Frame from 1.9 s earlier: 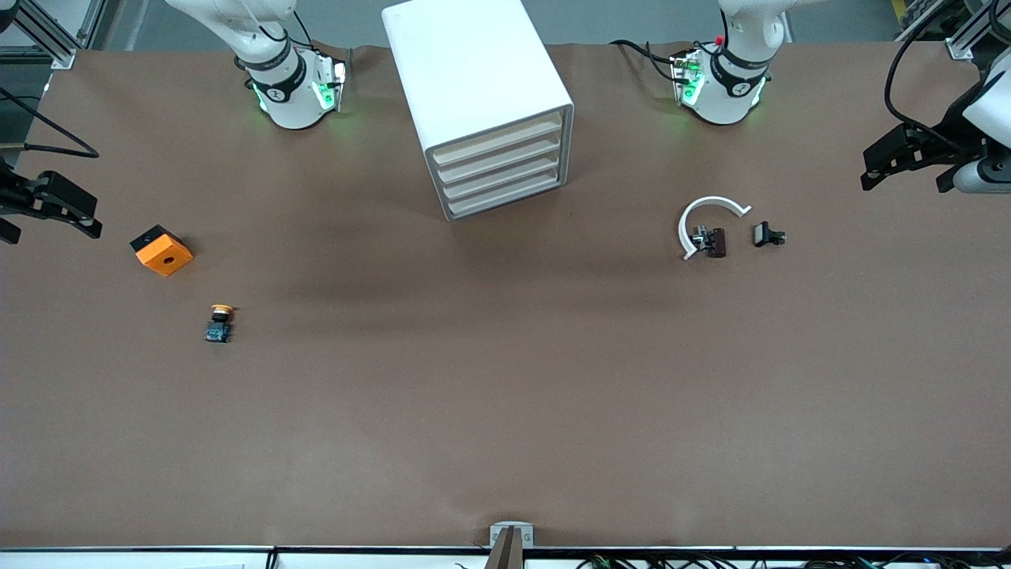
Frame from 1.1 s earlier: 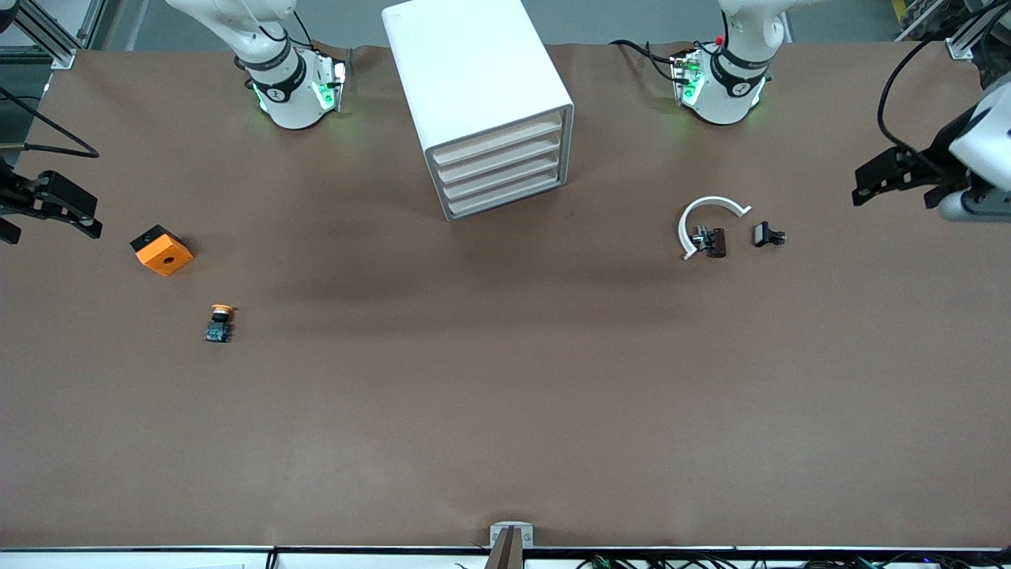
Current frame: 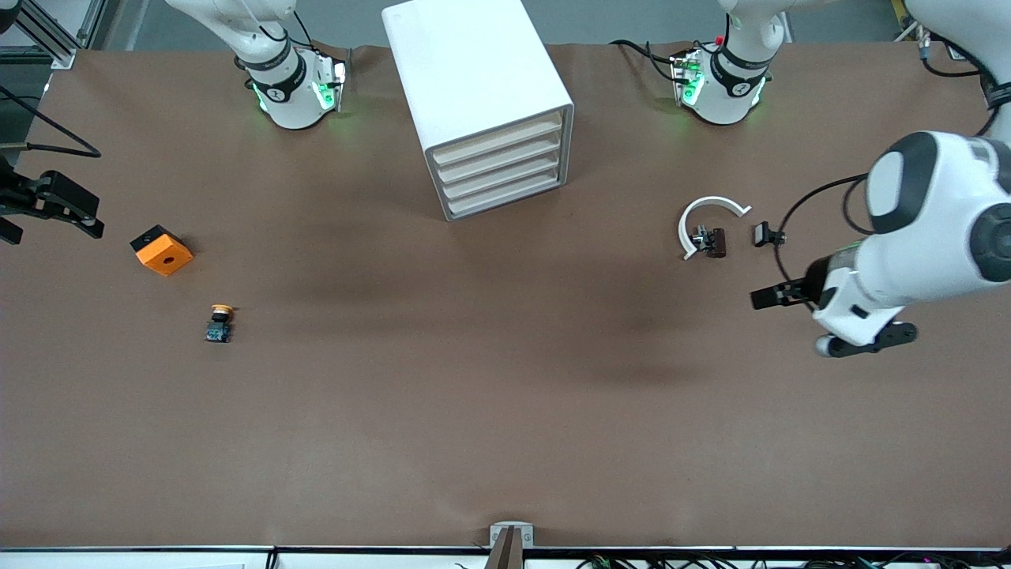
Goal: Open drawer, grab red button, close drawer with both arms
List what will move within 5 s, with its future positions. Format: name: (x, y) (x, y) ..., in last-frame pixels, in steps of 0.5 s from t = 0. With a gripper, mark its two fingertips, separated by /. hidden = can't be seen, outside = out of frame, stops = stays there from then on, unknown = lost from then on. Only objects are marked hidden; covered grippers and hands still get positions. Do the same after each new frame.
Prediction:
white drawer: (482, 107) (482, 107) (482, 107) (482, 107) (482, 107) (482, 107) (482, 107) (482, 107) (482, 107) (493, 135) (505, 163)
robot's left gripper: (753, 302)/(803, 291) (660, 310)/(699, 280) (610, 310)/(632, 270) (581, 294)/(586, 249) (559, 271)/(561, 229) (539, 224)/(536, 188) (512, 195)/(509, 172) (499, 176)/(496, 158) (498, 166)/(497, 161) (514, 198)/(513, 194) (525, 233)/(524, 229)
robot's right gripper: (23, 238)/(99, 232) (27, 240)/(103, 234) (63, 264)/(132, 257) (90, 273)/(155, 265) (169, 249)/(231, 250) (264, 209)/(323, 223) (322, 179)/(375, 200) (346, 167)/(397, 192) (383, 151)/(431, 179) (427, 142)/(472, 172) (465, 155)/(506, 185)

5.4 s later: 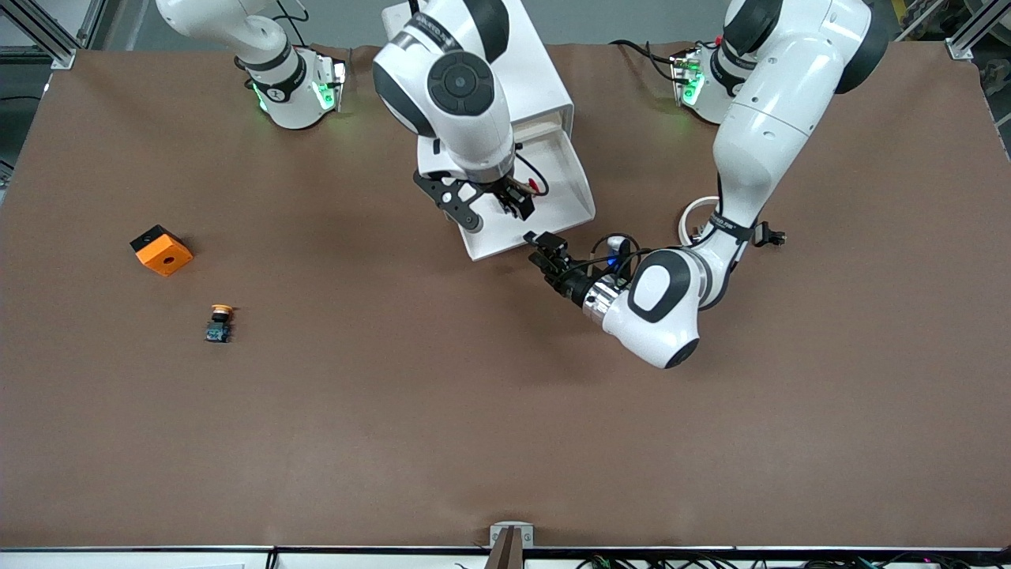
red push button: (528, 194) (528, 194) (528, 194) (528, 194) (528, 194) (526, 196) (518, 199) (431, 224) (321, 267) (290, 308) (276, 323)
robot's left gripper: (530, 253)/(526, 235) (555, 296)/(548, 262) (597, 335)/(592, 293) (648, 360)/(643, 310) (682, 365)/(677, 312) (710, 374)/(717, 320) (688, 367)/(713, 324) (664, 370)/(694, 332) (651, 362)/(686, 328) (645, 349)/(681, 319) (629, 342)/(667, 315)
robot's right gripper: (480, 179)/(516, 211) (476, 195)/(509, 227) (480, 186)/(513, 218) (486, 184)/(519, 214) (491, 189)/(522, 216) (500, 197)/(514, 210) (492, 200)/(507, 214) (413, 224)/(433, 235) (298, 287)/(322, 289) (273, 331)/(295, 329) (257, 342)/(279, 340)

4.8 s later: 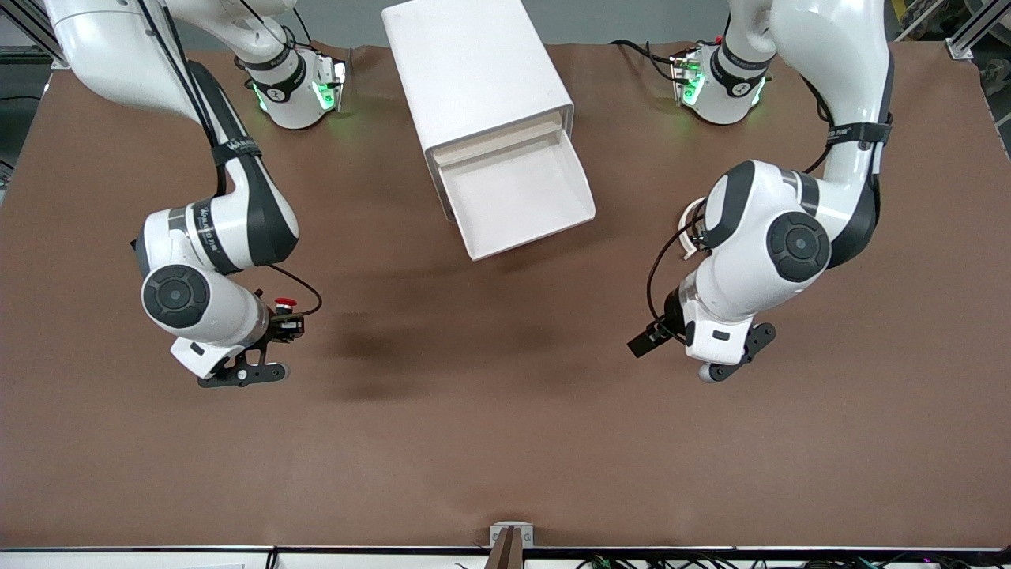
white drawer: (513, 185) (513, 185) (513, 185) (513, 185) (513, 185) (513, 185) (513, 185) (505, 166) (490, 127) (482, 109) (482, 108)
red push button: (283, 318) (268, 330) (266, 339) (271, 333) (273, 326) (272, 330) stops
robot's left gripper: (635, 347)/(673, 319) (619, 341)/(657, 315) (607, 333)/(646, 311) (593, 325)/(633, 304) (580, 317)/(620, 299) (560, 297)/(600, 282) (534, 265)/(574, 252) (521, 231)/(560, 218) (503, 206)/(543, 193) (492, 184)/(530, 170) (490, 181)/(527, 165)
robot's right gripper: (266, 337)/(288, 335) (250, 347)/(270, 346) (250, 354)/(269, 352) (255, 348)/(274, 345) (257, 343)/(276, 340) (254, 347)/(272, 345) (246, 347)/(275, 344) (228, 346)/(273, 342) (214, 324)/(264, 319) (181, 304)/(238, 299) (165, 272)/(225, 269)

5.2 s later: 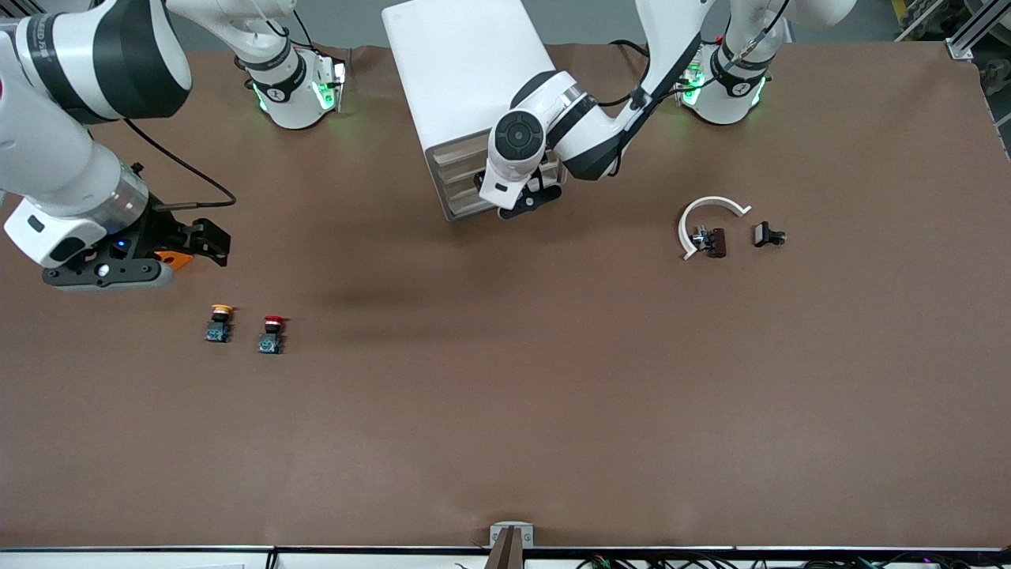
robot's left gripper: (490, 183)/(527, 167) (531, 256)/(569, 236) (605, 314)/(642, 285) (705, 321)/(743, 287) (815, 308)/(860, 274) (905, 240)/(966, 213) (916, 188)/(989, 175) (902, 182)/(974, 170) (895, 184)/(965, 173) (892, 186)/(963, 177) (890, 189)/(960, 180)
robot's right gripper: (160, 264)/(221, 260) (136, 240)/(198, 238) (103, 216)/(167, 214) (104, 217)/(168, 214) (91, 214)/(156, 212) (52, 222)/(118, 219) (56, 217)/(122, 214) (59, 212)/(124, 209) (53, 211)/(119, 209) stops

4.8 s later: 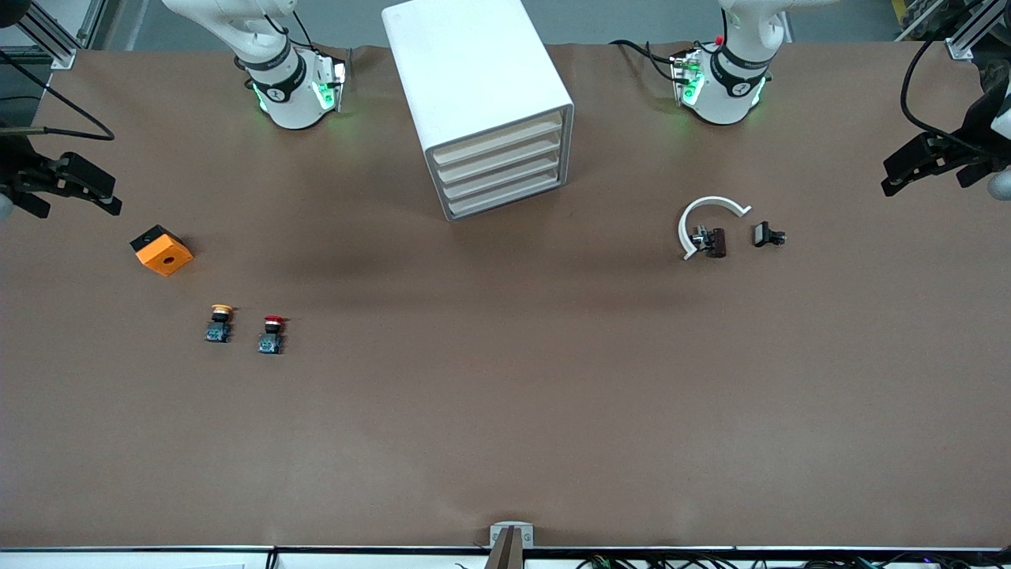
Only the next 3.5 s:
robot's left gripper: (888, 190)/(957, 182) (897, 187)/(968, 181) (906, 186)/(978, 180) (909, 186)/(982, 180) (908, 186)/(981, 180) (905, 185)/(977, 178) (909, 183)/(981, 176) (916, 183)/(989, 176)

